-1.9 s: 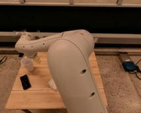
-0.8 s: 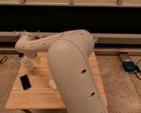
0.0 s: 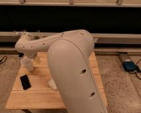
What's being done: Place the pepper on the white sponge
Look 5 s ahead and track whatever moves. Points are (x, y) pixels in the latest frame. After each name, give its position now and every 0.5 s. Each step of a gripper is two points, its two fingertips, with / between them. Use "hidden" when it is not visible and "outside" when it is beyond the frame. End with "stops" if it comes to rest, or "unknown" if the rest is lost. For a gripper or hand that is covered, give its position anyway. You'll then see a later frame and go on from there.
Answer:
robot's right gripper: (39, 63)/(26, 55) (39, 63)/(26, 55) (46, 63)/(34, 56) (61, 64)/(49, 57) (75, 64)/(63, 57) (82, 68)/(70, 61) (84, 72)/(73, 64) (85, 72)/(74, 65) (84, 72)/(73, 66) (85, 71)/(73, 66) (85, 67)/(72, 65)

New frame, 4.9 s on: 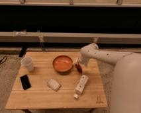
dark red pepper: (79, 67) (79, 67) (79, 68) (79, 68) (79, 68) (79, 68) (79, 68) (79, 68) (79, 68) (78, 67) (76, 71)
orange bowl: (63, 64) (63, 64) (64, 64) (65, 64) (66, 65) (66, 65) (66, 65) (65, 65) (64, 64) (62, 64) (62, 64)
robot's right gripper: (85, 67)/(72, 65) (85, 68)/(72, 66) (86, 68)/(74, 67) (87, 68)/(75, 65) (89, 67)/(77, 64) (89, 68)/(77, 64) (88, 69)/(76, 66) (86, 69)/(74, 67) (84, 69)/(72, 68) (80, 69)/(74, 68) (79, 68)/(77, 68)

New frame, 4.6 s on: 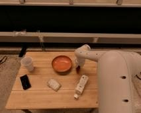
dark red pepper: (78, 67) (75, 72) (72, 77) (68, 80) (63, 82) (58, 84) (56, 84) (54, 84) (53, 84) (54, 84) (58, 82)
robot's right gripper: (80, 69)/(75, 68) (79, 69)/(77, 69) (74, 76)/(72, 76) (64, 82)/(62, 82) (60, 83)/(58, 84) (58, 83)/(56, 84) (55, 83)/(53, 84) (54, 83)/(50, 85) (58, 82)/(45, 86) (60, 81)/(46, 85) (63, 81)/(49, 84)

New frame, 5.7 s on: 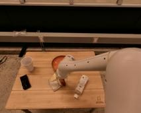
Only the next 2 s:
robot's right gripper: (65, 79)/(51, 82) (65, 77)/(54, 79) (66, 77)/(56, 78) (67, 77)/(57, 79) (65, 78)/(58, 79)

